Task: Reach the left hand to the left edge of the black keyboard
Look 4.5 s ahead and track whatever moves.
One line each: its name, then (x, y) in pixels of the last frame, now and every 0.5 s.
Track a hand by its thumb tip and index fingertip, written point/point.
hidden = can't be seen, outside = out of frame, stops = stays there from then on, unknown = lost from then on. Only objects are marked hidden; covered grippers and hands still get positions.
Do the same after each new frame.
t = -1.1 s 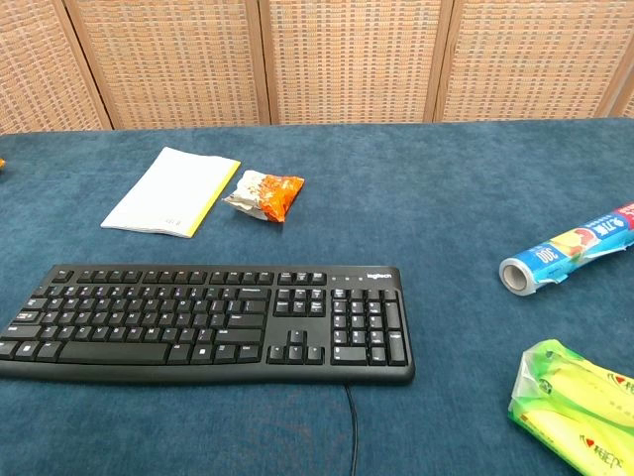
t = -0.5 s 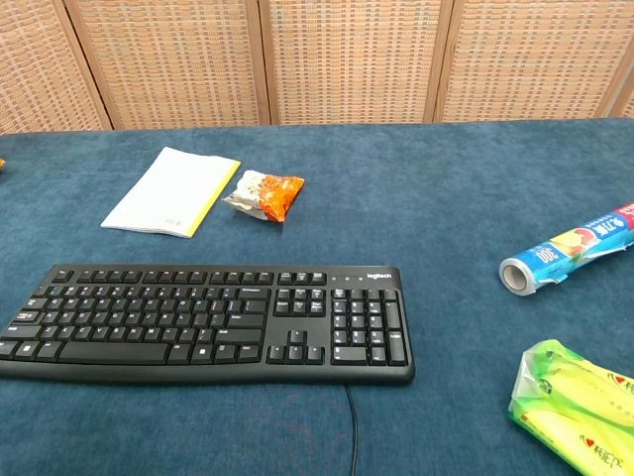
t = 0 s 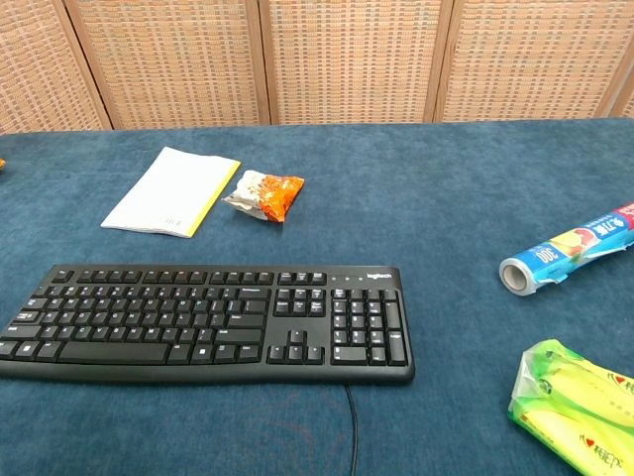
robot hand: outside outside outside (0, 276)/(26, 243) (0, 302)/(40, 274) (0, 312)/(45, 288) (0, 314)/(51, 290) (0, 312)/(58, 289) outside outside

